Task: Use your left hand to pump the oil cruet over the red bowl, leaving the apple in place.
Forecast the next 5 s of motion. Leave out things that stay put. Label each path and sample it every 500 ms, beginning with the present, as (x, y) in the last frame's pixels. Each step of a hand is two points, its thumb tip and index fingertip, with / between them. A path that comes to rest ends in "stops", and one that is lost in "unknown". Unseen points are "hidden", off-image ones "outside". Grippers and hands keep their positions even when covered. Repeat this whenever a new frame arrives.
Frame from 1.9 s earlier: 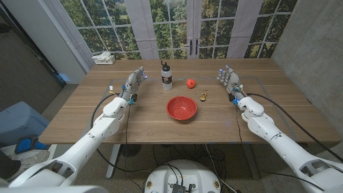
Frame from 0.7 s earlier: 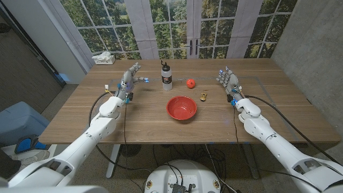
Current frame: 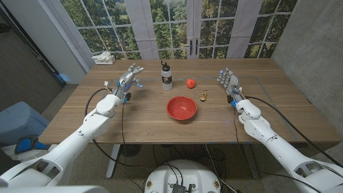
left robot hand: (144, 69)/(135, 64) (151, 78)/(137, 66) (151, 80)/(138, 69) (152, 82)/(140, 71) (154, 83)/(144, 72) (156, 84)/(150, 71) (158, 84)/(154, 71) (163, 82)/(159, 71) (169, 81)/(163, 71) (173, 81)/(169, 72) (175, 79)/(171, 72)
right robot hand: (227, 68)/(221, 71) (228, 68)/(222, 71) (228, 68)/(222, 71) (227, 67)/(222, 71) (224, 67)/(219, 71) (219, 67)/(214, 71) (217, 68)/(211, 72) (217, 68)/(211, 73) (220, 69)/(213, 73) (222, 69)/(216, 73) (223, 70)/(217, 74)

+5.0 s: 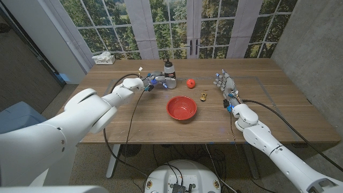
translucent oil cruet with black cap: (170, 75) (169, 73) (169, 71) (168, 70) (167, 71) (165, 73) (162, 76) (160, 77) (158, 78) (157, 78) (155, 78)
left robot hand: (175, 79)/(171, 72) (175, 78)/(171, 70) (174, 76)/(171, 68) (173, 76)/(170, 67) (172, 77)/(168, 68) (169, 79)/(166, 70) (168, 81)/(163, 72) (166, 84)/(161, 73) (165, 84)/(159, 74) (163, 84)/(157, 74) (161, 84)/(155, 74)

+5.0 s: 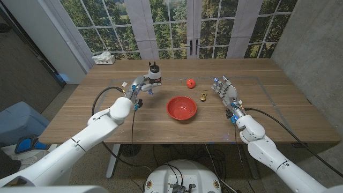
translucent oil cruet with black cap: (155, 78) (157, 77) (159, 76) (161, 75) (164, 74) (164, 74) (161, 74) (159, 75) (157, 75) stops
left robot hand: (161, 84)/(155, 74) (162, 84)/(156, 73) (162, 83)/(158, 71) (162, 82)/(160, 70) (161, 81)/(162, 68) (160, 81)/(163, 67) (155, 81)/(160, 67) (152, 81)/(158, 66) (150, 81)/(158, 66) stops

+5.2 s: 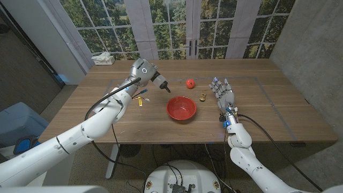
translucent oil cruet with black cap: (155, 77) (155, 77) (156, 77) (157, 77) (158, 76) (159, 75) (160, 75) stops
left robot hand: (148, 81)/(157, 68) (148, 81)/(157, 68) (149, 81)/(158, 68) (151, 81)/(159, 68) (152, 81)/(161, 66) (152, 80)/(162, 64) (153, 80)/(164, 62) (154, 80)/(165, 61) (154, 80)/(165, 62) (155, 80)/(163, 64) (156, 80)/(163, 64)

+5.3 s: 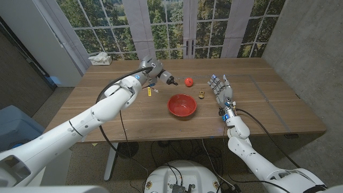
translucent oil cruet with black cap: (162, 75) (162, 74) (162, 74) (162, 74) (162, 74) (162, 73) (164, 72) (164, 68) (163, 61) (159, 59) (155, 61)
left robot hand: (156, 80)/(162, 65) (156, 80)/(162, 64) (156, 79)/(162, 64) (155, 79)/(163, 63) (155, 79)/(163, 62) (156, 78)/(163, 61) (157, 78)/(162, 63) (159, 75)/(161, 61) (161, 67)/(160, 56) (158, 66)/(155, 56) (155, 68)/(150, 59)
right robot hand: (224, 75)/(213, 75) (224, 75)/(213, 75) (224, 75)/(213, 75) (223, 75)/(212, 75) (223, 74)/(212, 75) (223, 72)/(212, 73) (224, 72)/(213, 72) (223, 74)/(213, 75) (223, 74)/(215, 77) (224, 69)/(215, 72) (223, 65)/(215, 68)

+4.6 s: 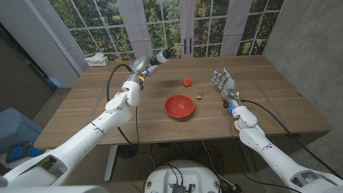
translucent oil cruet with black cap: (159, 60) (154, 61) (151, 64) (149, 66) (148, 68) (149, 70) (149, 72) (149, 75) (149, 78) (150, 80) (150, 82)
left robot hand: (158, 66)/(153, 57) (154, 68)/(150, 60) (153, 71)/(147, 64) (152, 73)/(145, 66) (153, 74)/(145, 69) (153, 75)/(145, 71) (152, 77)/(145, 73) (152, 80)/(145, 76) (152, 82)/(145, 78) (152, 85)/(146, 80) (151, 86)/(146, 81)
right robot hand: (224, 68)/(215, 71) (223, 64)/(214, 67) (222, 62)/(214, 66) (222, 61)/(214, 65) (222, 61)/(214, 65) (221, 61)/(213, 64) (220, 61)/(212, 65) stops

